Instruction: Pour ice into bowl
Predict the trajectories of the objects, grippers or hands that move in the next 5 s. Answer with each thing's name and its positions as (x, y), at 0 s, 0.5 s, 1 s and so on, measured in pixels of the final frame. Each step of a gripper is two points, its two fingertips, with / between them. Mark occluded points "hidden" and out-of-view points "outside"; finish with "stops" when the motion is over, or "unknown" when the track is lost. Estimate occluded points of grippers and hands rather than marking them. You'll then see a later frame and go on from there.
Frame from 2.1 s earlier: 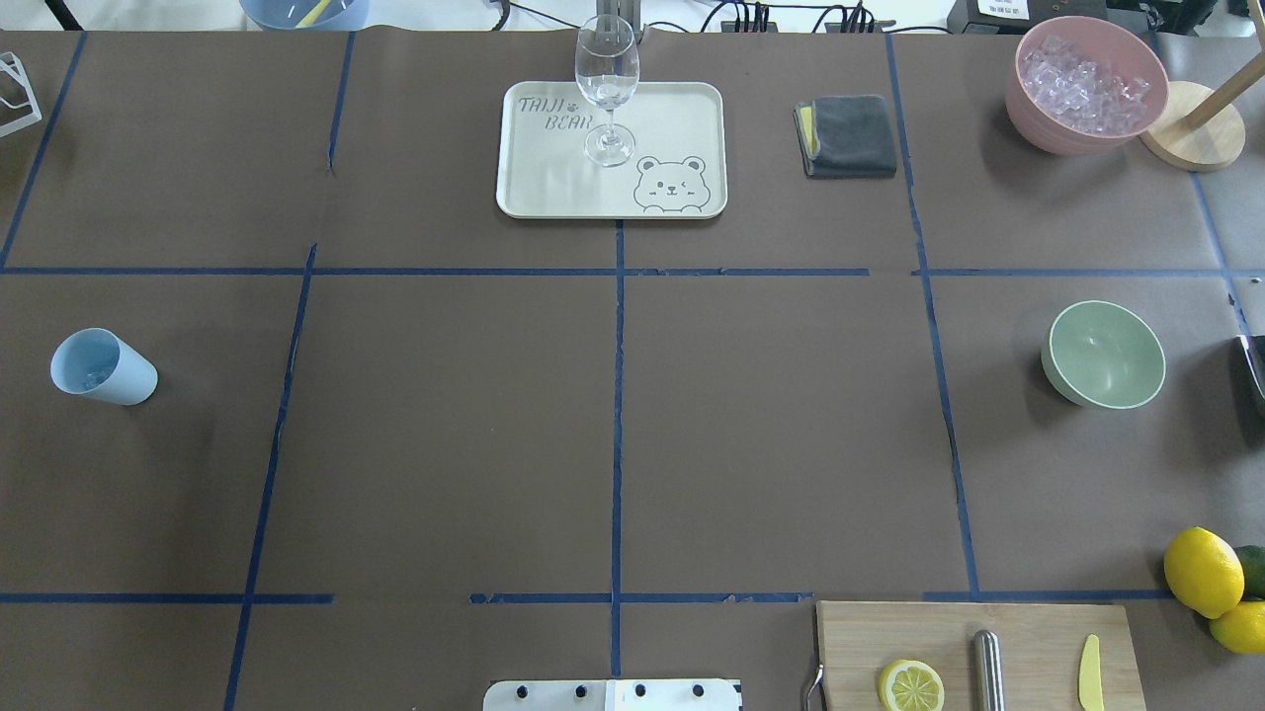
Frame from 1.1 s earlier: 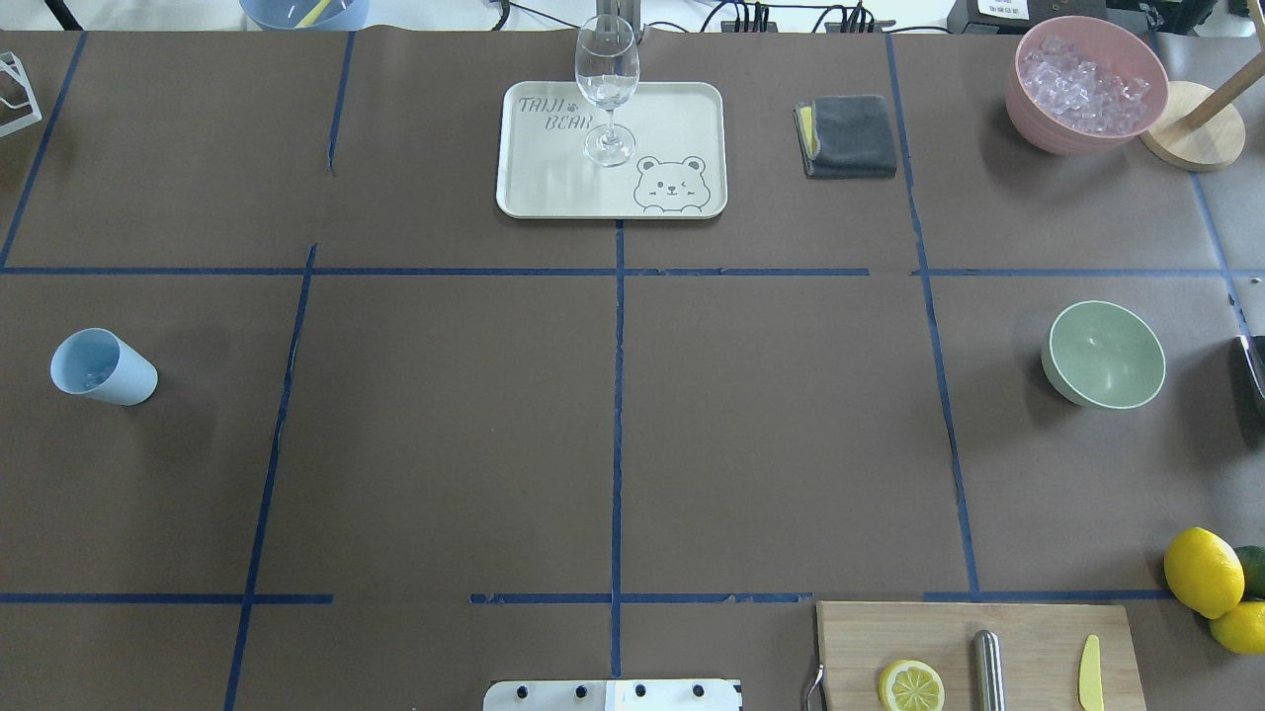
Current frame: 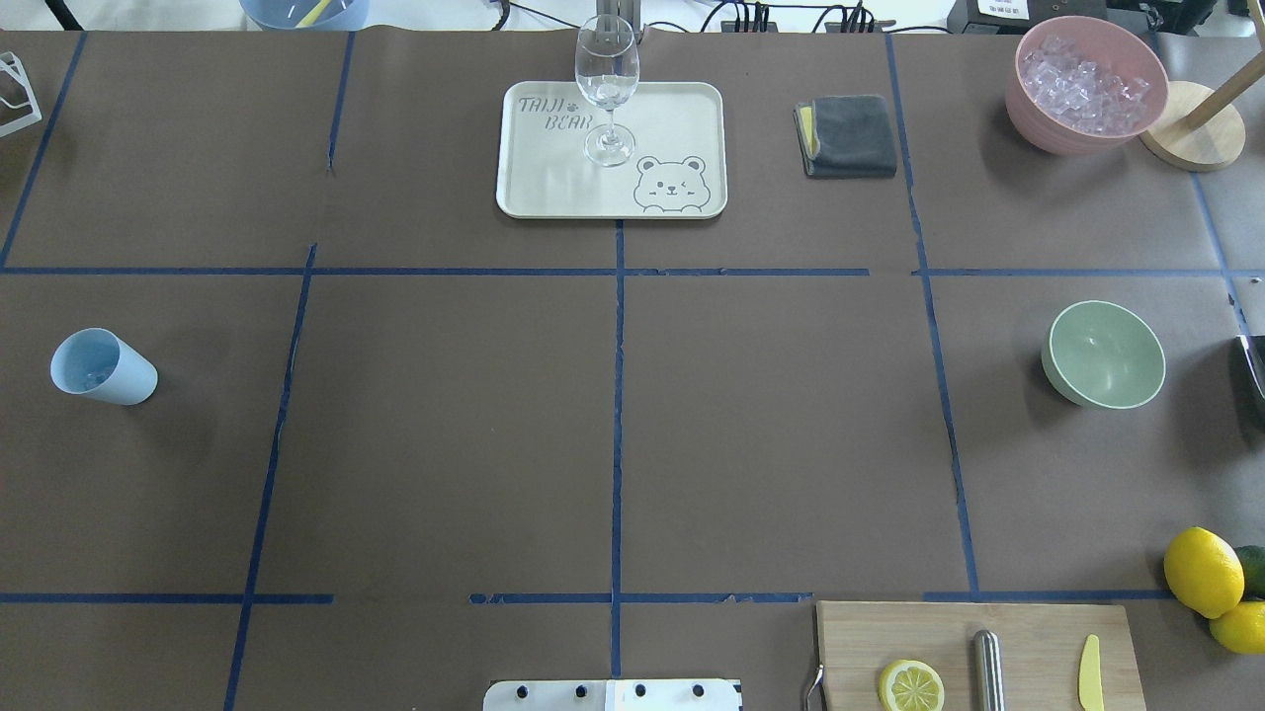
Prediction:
green bowl: (1103, 355) (1103, 355) (1103, 355) (1103, 355) (1103, 355) (1103, 355) (1099, 355) (1094, 355) (1054, 339) (962, 306) (848, 267)
robot's left gripper: outside outside outside/(4, 315) outside/(45, 352) outside/(45, 358) outside/(60, 358) outside/(59, 357) outside/(60, 357) outside/(72, 365) (10, 381)/(91, 389) (38, 390)/(116, 395)
robot's right gripper: outside outside outside outside outside (1161, 330)/(1229, 342) (1120, 358)/(1187, 370) (1128, 368)/(1151, 371) (1101, 364)/(1104, 364) (1011, 308)/(1014, 309) (885, 299)/(888, 301)

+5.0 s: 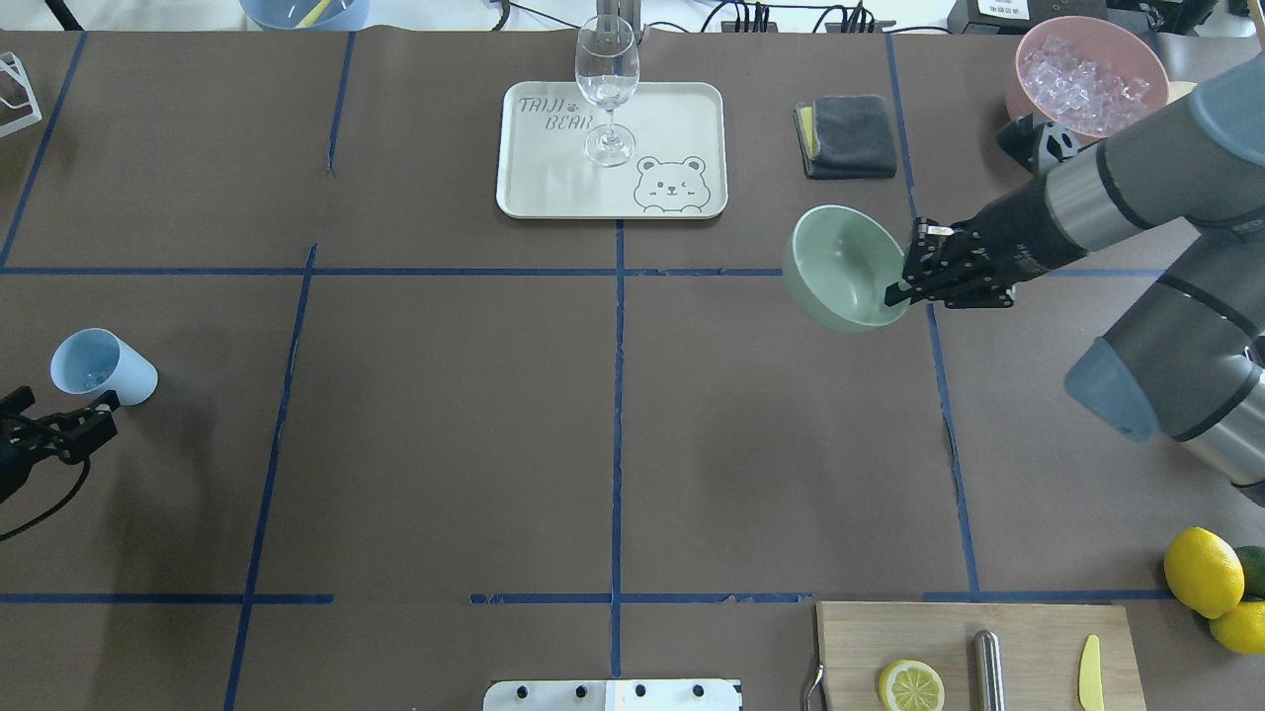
light blue cup: (103, 367) (103, 367) (102, 366) (103, 360) (114, 336) (123, 309) (145, 305) (175, 300) (195, 288) (253, 322) (306, 330)
green bowl: (848, 267) (703, 308) (588, 345) (540, 371) (512, 387) (473, 390) stops
clear ice cubes: (111, 375) (111, 375) (110, 374) (109, 371) hidden hidden hidden hidden hidden (261, 334) (302, 334)
robot's left gripper: (38, 390)/(116, 395) (70, 374)/(147, 378) (84, 369)/(159, 372) (76, 359)/(148, 360) (107, 339)/(160, 341) (115, 304)/(167, 311) (136, 297)/(188, 305) (172, 293)/(223, 308) (192, 278)/(250, 292) (239, 307)/(301, 326) (278, 304)/(338, 329)
robot's right gripper: (885, 299)/(888, 301) (718, 329)/(722, 331) (642, 374)/(646, 376) (597, 394)/(601, 395) (574, 413)/(578, 414) (530, 407)/(534, 408) (488, 377)/(530, 391) (589, 321)/(664, 352) (707, 331)/(782, 353) (749, 344)/(824, 361) (757, 347)/(832, 364)

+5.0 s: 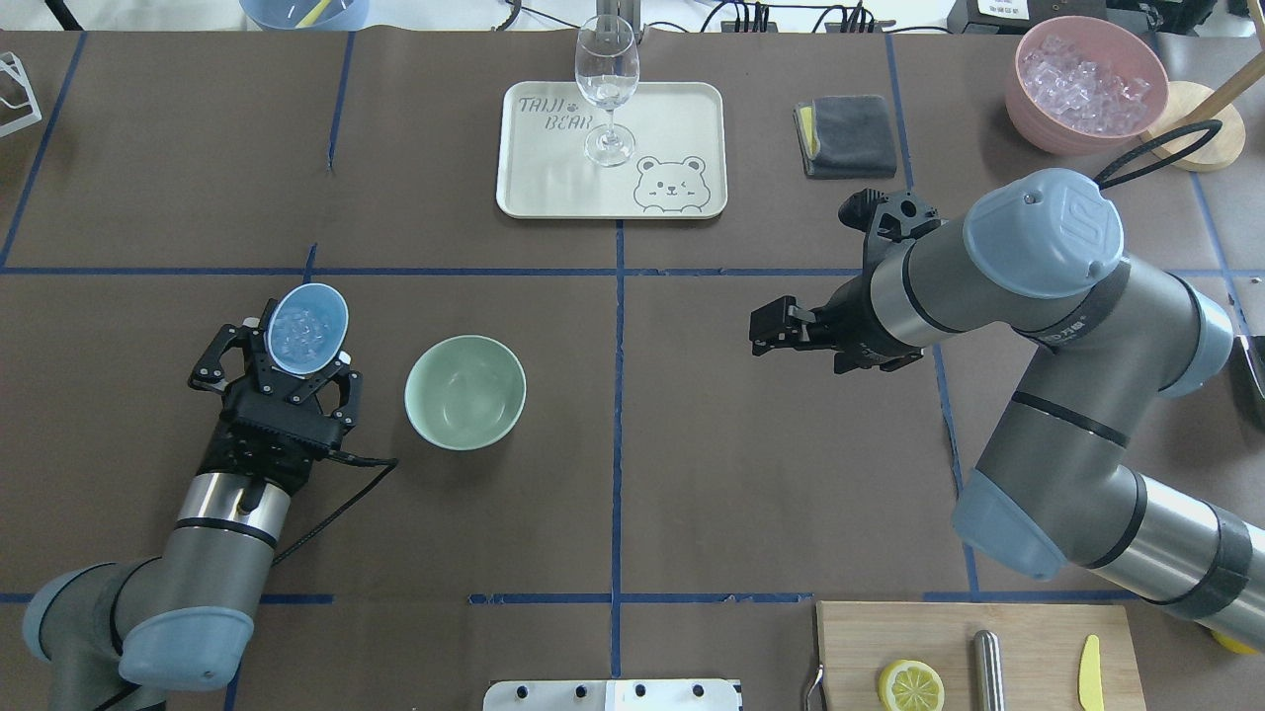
light blue cup: (306, 330) (358, 329) (347, 325) (339, 317) (332, 310) (332, 310) (332, 309) (331, 305) (315, 314) (306, 321) (279, 319)
clear ice cubes: (302, 334) (352, 334) hidden hidden (454, 383) (463, 396) stops
robot's left gripper: (278, 304)/(338, 329) (331, 299)/(377, 329) (334, 292)/(363, 324) (334, 282)/(345, 313) (336, 281)/(336, 310) (337, 282)/(335, 310) (337, 280)/(336, 309) (334, 273)/(337, 305) (315, 278)/(321, 318) (299, 281)/(314, 330) (255, 287)/(296, 335)
robot's right gripper: (757, 347)/(832, 364) (758, 347)/(833, 364) (756, 347)/(831, 364) (757, 345)/(831, 363) (755, 345)/(829, 363) (752, 343)/(827, 361) (752, 343)/(826, 360) (750, 342)/(825, 360) (746, 343)/(821, 362) (722, 345)/(797, 366) (678, 358)/(754, 380)

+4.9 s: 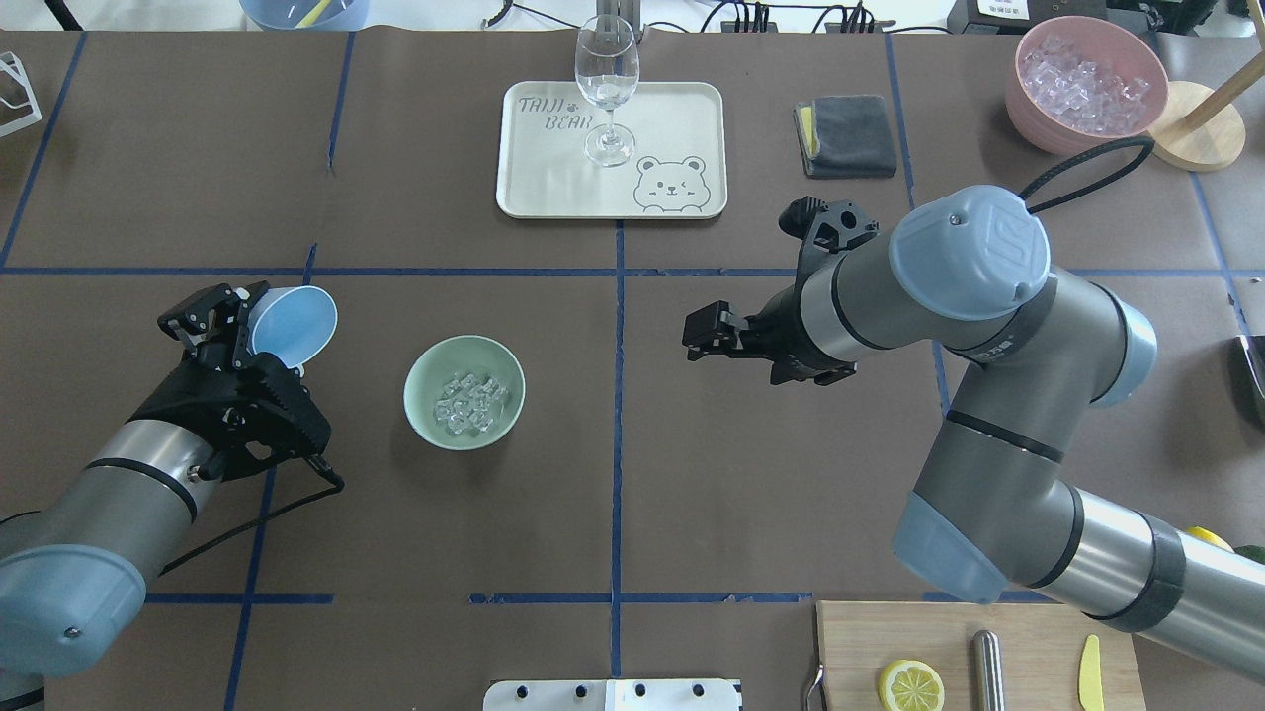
light blue cup: (289, 326) (255, 303) (234, 300) (185, 274) (148, 263) (107, 283) (79, 302) (52, 295) (56, 307) (69, 325) (83, 344)
green bowl: (465, 393) (465, 393) (465, 393) (465, 393) (465, 393) (465, 393) (465, 393) (454, 376) (497, 353) (556, 328) (615, 304)
clear ice cubes: (468, 403) (468, 403) (468, 403) (468, 403) (468, 403) (467, 406) (465, 409) (457, 393) (497, 371) (552, 349) (607, 326)
robot's left gripper: (265, 289)/(300, 339) (227, 277)/(281, 319) (213, 289)/(275, 318) (160, 272)/(225, 289) (124, 257)/(190, 267) (91, 286)/(150, 289) (73, 301)/(126, 300) (40, 298)/(93, 292) (24, 300)/(77, 291) (55, 328)/(106, 320) (71, 342)/(123, 337)
robot's right gripper: (694, 352)/(770, 374) (643, 374)/(718, 396) (625, 389)/(702, 409) (592, 393)/(668, 413) (509, 372)/(585, 393) (484, 381)/(556, 399) (490, 399)/(542, 411) (511, 396)/(514, 397) (512, 360)/(516, 361) (615, 339)/(619, 340) (667, 326)/(670, 327)

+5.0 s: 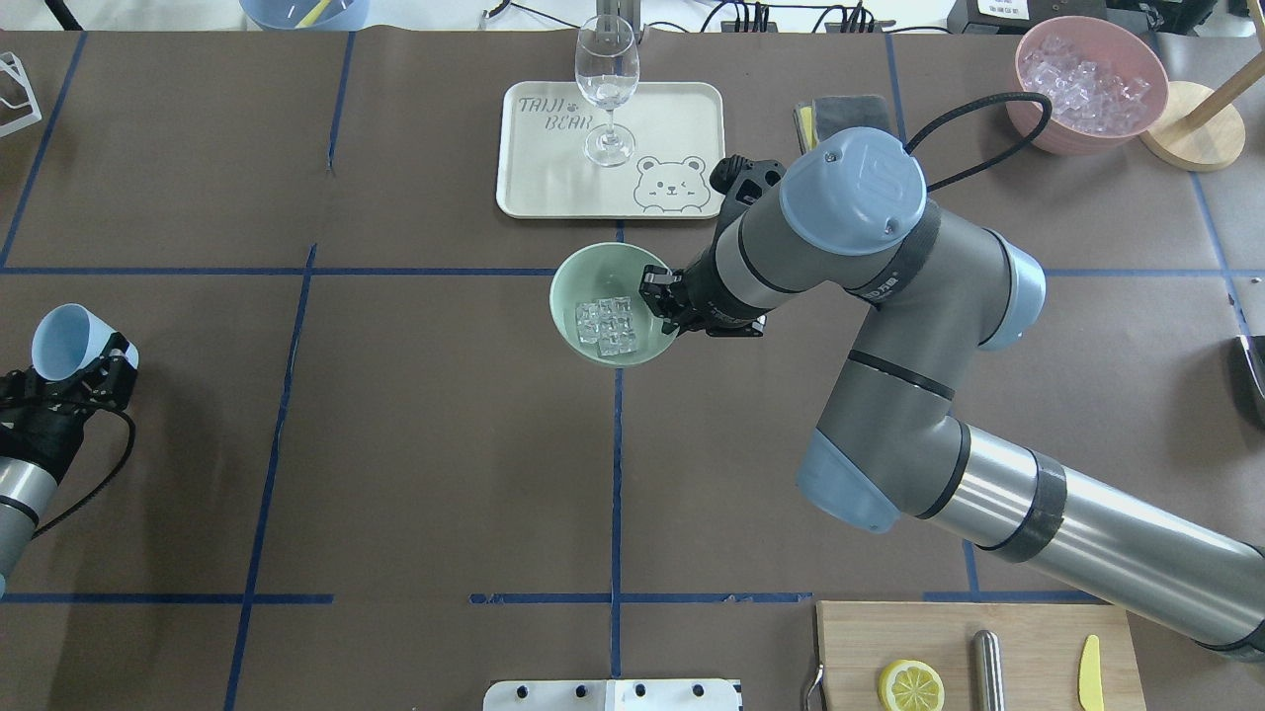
green bowl: (615, 304) (633, 302) (671, 313) (726, 336) (802, 349) (954, 359) (1065, 370) (1100, 382) (1108, 385) stops
clear ice cubes: (607, 326) (623, 324) (661, 335) (716, 356) (790, 368) (939, 377) (1046, 388) (1079, 397) stops
robot's left gripper: (71, 342)/(123, 337) (74, 347)/(126, 342) (59, 354)/(134, 347) (51, 349)/(128, 345) (45, 329)/(126, 328) outside/(91, 263) outside/(42, 209) outside/(31, 201) outside/(21, 218) outside outside
robot's right gripper: (667, 326)/(670, 327) (686, 325)/(689, 326) (713, 329)/(716, 330) (777, 352)/(781, 353) (840, 362)/(844, 362) (995, 364)/(999, 364) (1118, 371)/(1121, 371) (1143, 384)/(1146, 384) (1169, 365)/(1213, 366) outside outside

